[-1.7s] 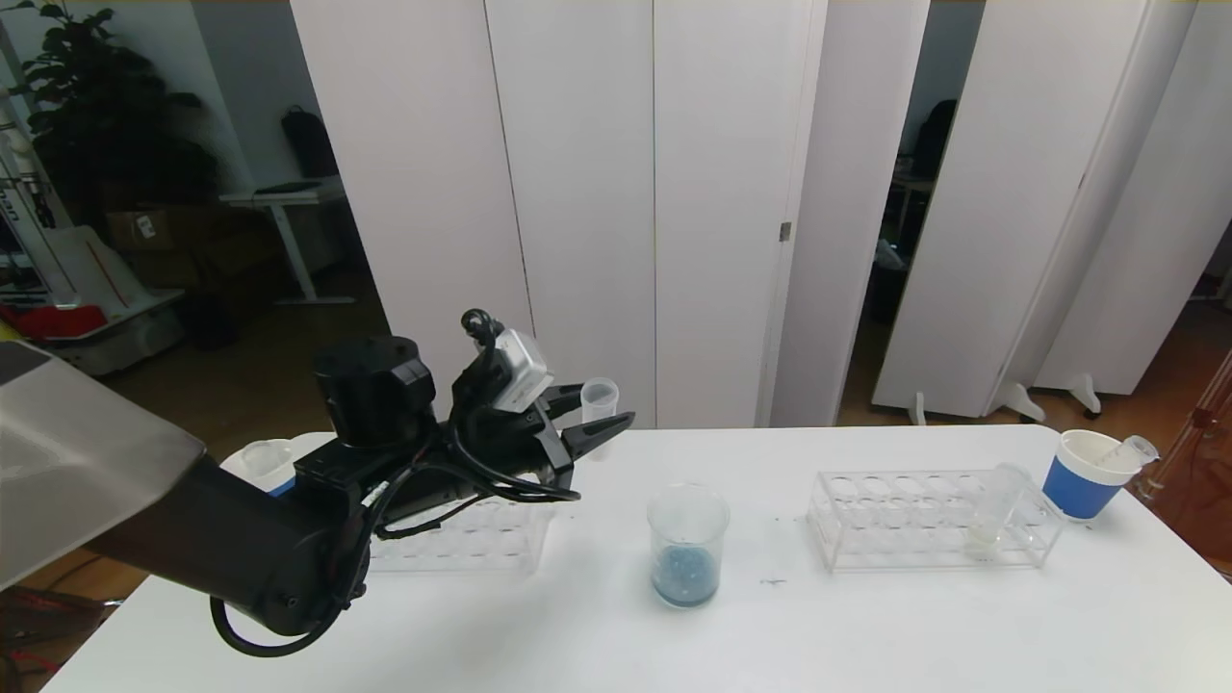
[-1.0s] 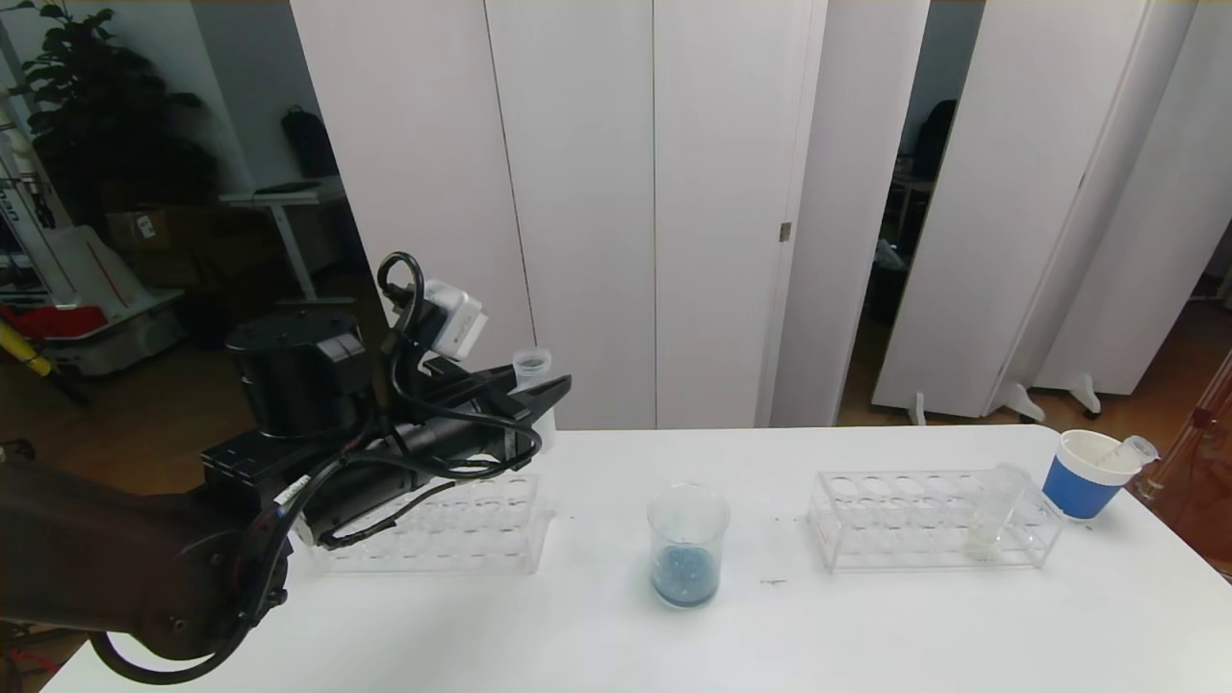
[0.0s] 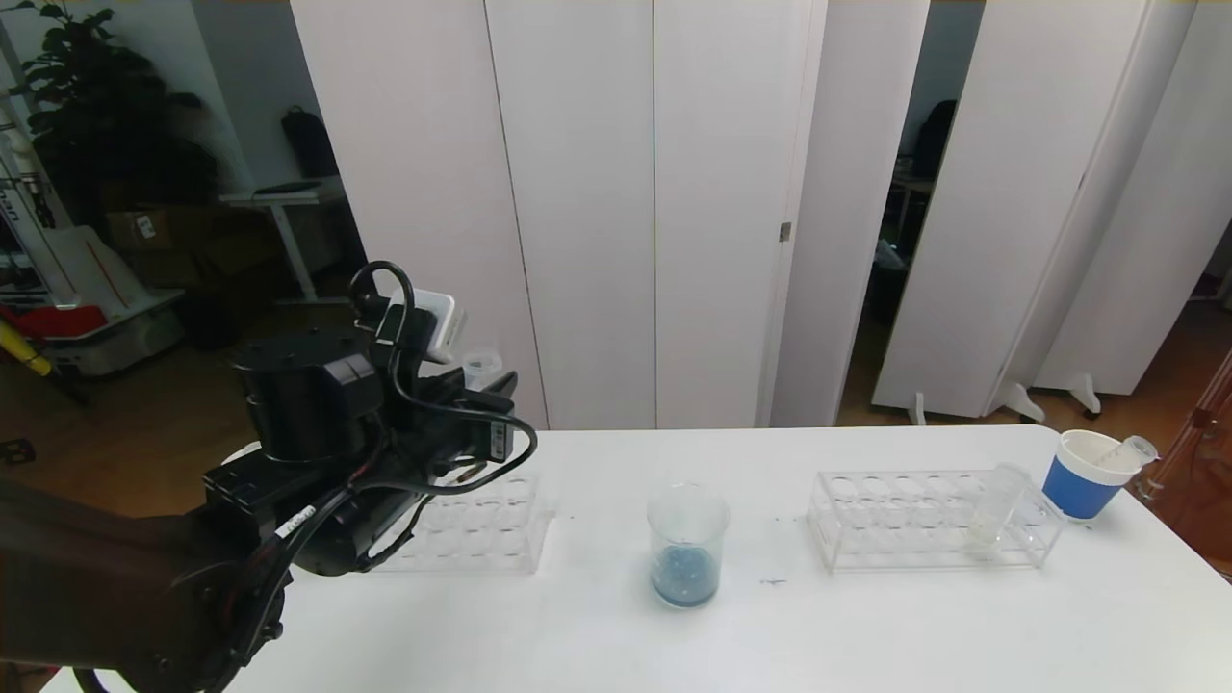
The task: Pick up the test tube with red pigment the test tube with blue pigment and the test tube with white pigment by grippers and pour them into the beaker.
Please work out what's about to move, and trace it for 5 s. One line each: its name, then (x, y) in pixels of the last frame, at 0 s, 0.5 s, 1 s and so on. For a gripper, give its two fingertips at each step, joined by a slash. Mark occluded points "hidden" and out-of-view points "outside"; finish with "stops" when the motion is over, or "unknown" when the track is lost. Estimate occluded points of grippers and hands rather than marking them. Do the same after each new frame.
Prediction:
empty clear test tube: (495, 398) (418, 371) (335, 354) (245, 353) (197, 372) (212, 421) (227, 444) (240, 459) (245, 463) (248, 471) (248, 474)
left gripper: (477, 370)/(518, 373) (399, 341)/(441, 340) (315, 322)/(357, 318) (222, 319)/(264, 313) (171, 338)/(213, 331) (186, 390)/(226, 384) (202, 412)/(241, 408) (217, 428)/(255, 426) (222, 433)/(261, 431) (207, 434)/(283, 426) (191, 429)/(286, 415)

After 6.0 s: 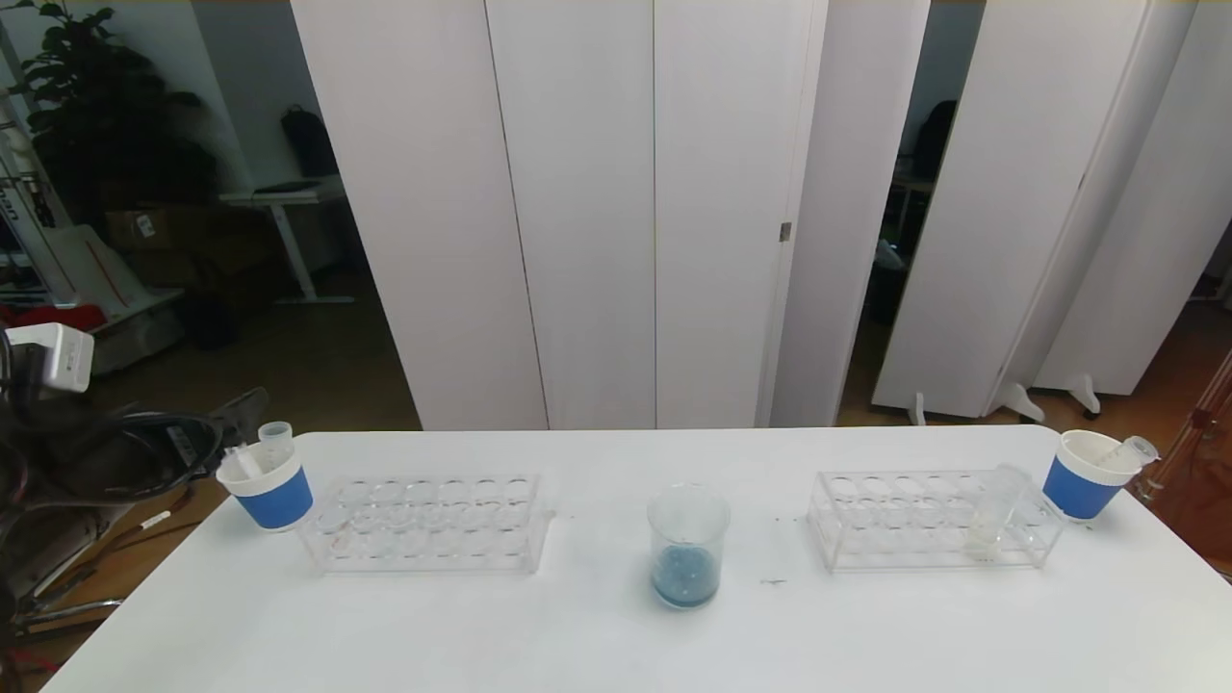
left gripper: (164, 410)/(266, 389) (82, 484)/(167, 464) (0, 558)/(67, 539) outside outside outside outside outside outside outside outside

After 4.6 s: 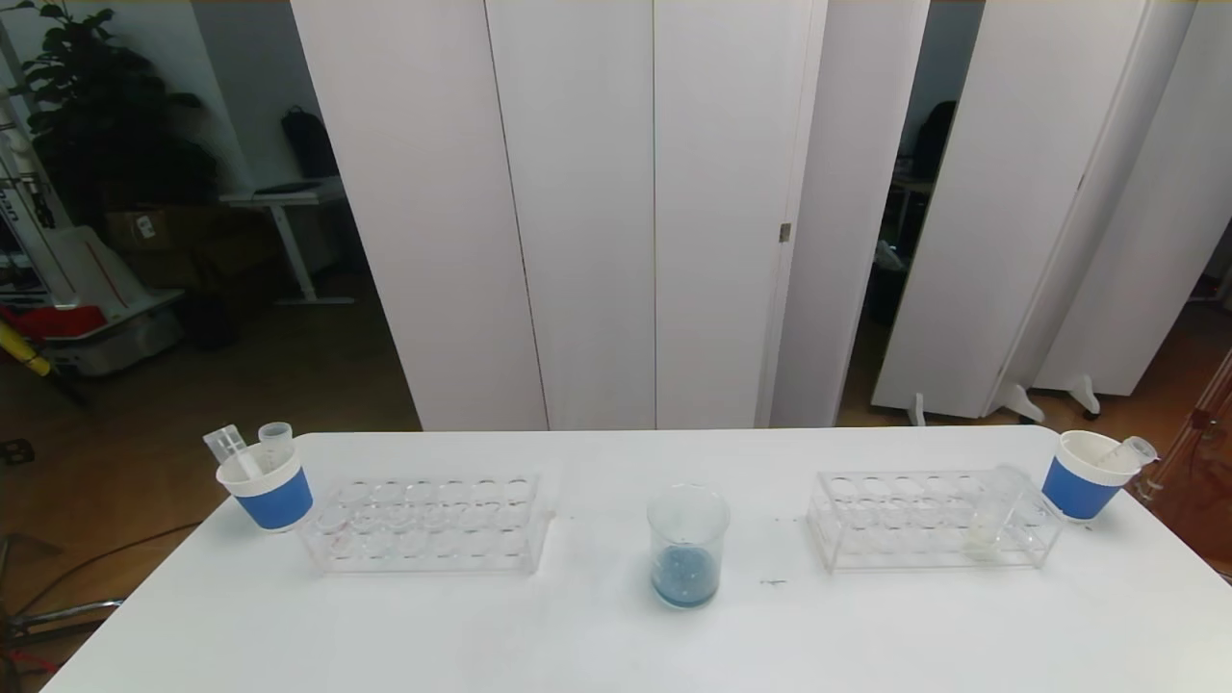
right gripper: outside outside outside outside (1136, 391)/(1230, 400) (1086, 432)/(1190, 439) (1035, 487)/(1145, 493) (1012, 501)/(1120, 504) (993, 502)/(1099, 500) (969, 497)/(1070, 492) (947, 492)/(1044, 484)

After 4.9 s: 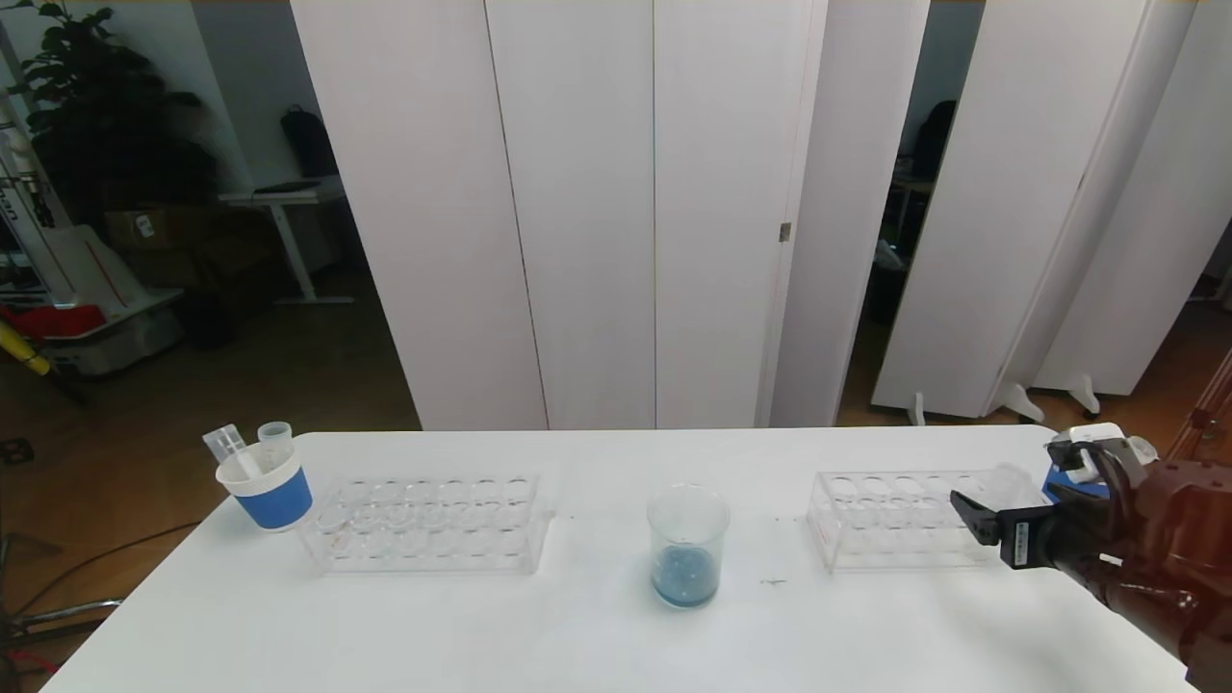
test tube with white pigment: (995, 510) (995, 510) (995, 510) (995, 510) (992, 510) (991, 506) (997, 500) (1007, 477) (1017, 444) (1011, 402) (955, 348)
right gripper: (951, 493)/(1049, 485) (935, 489)/(1032, 481) (931, 487)/(1029, 480) (928, 487)/(1025, 481) (957, 481)/(1011, 483) (964, 474)/(1007, 479) (970, 470)/(1012, 475) (981, 445)/(1024, 451) (994, 417)/(1036, 422) (984, 379)/(1026, 383) (929, 323)/(966, 327)

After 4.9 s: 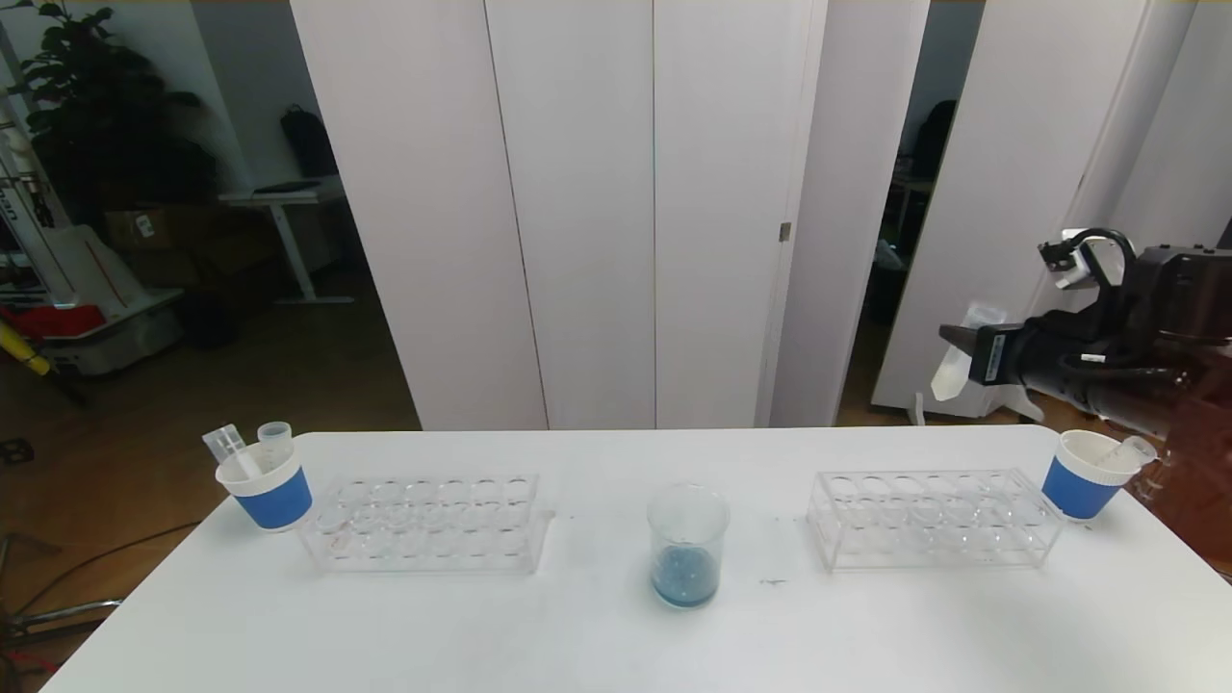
test tube with white pigment: (966, 352) (882, 318) (825, 311) (775, 314) (733, 331) (703, 347) (697, 360) (693, 380) stops
right gripper: (939, 327)/(978, 331) (858, 297)/(893, 297) (800, 292)/(835, 287) (748, 298)/(782, 287) (705, 319)/(735, 304) (673, 343)/(699, 322) (664, 373)/(680, 341) (662, 398)/(671, 360) stops

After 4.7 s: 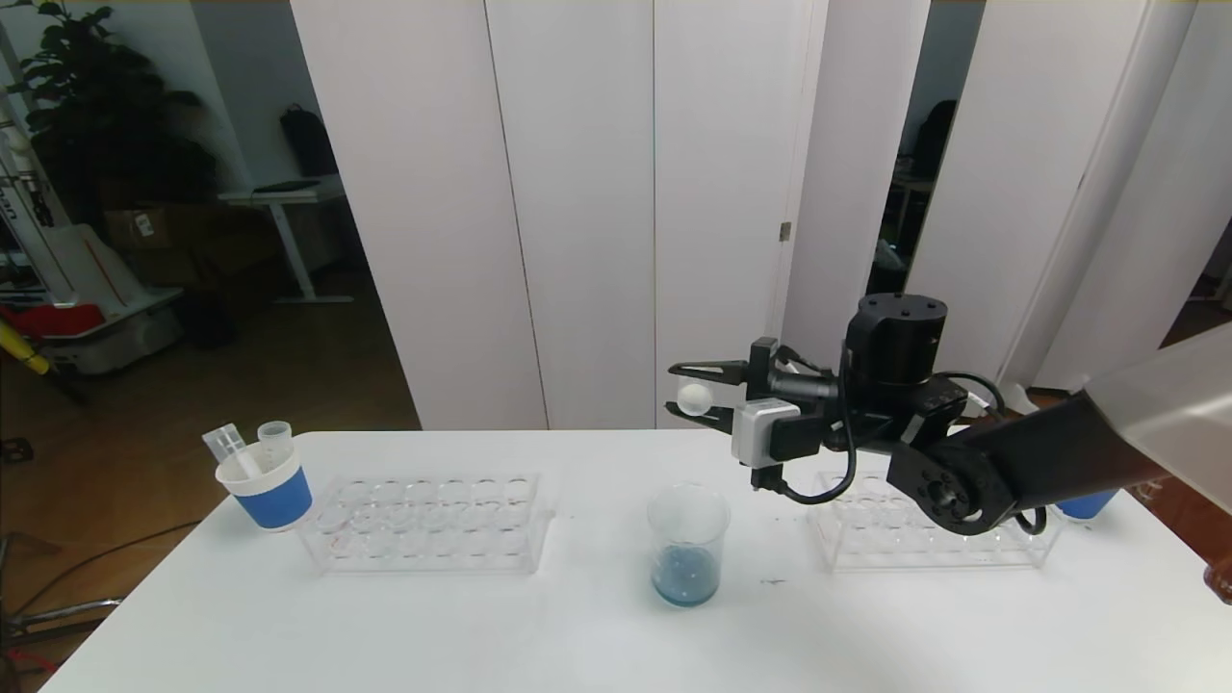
test tube with white pigment: (695, 393) (699, 386) (699, 385) (691, 393) (691, 391) (689, 381) (687, 378) (687, 371) (686, 365) (699, 339) (715, 311)
right gripper: (666, 404)/(668, 368) (671, 401)/(672, 366) (672, 400)/(672, 368) (666, 408)/(664, 377) (666, 409)/(662, 378) (664, 398)/(662, 369) (660, 396)/(658, 367) (662, 388)/(658, 360) (660, 382)/(657, 353) (672, 355)/(671, 324) (686, 326)/(688, 292)

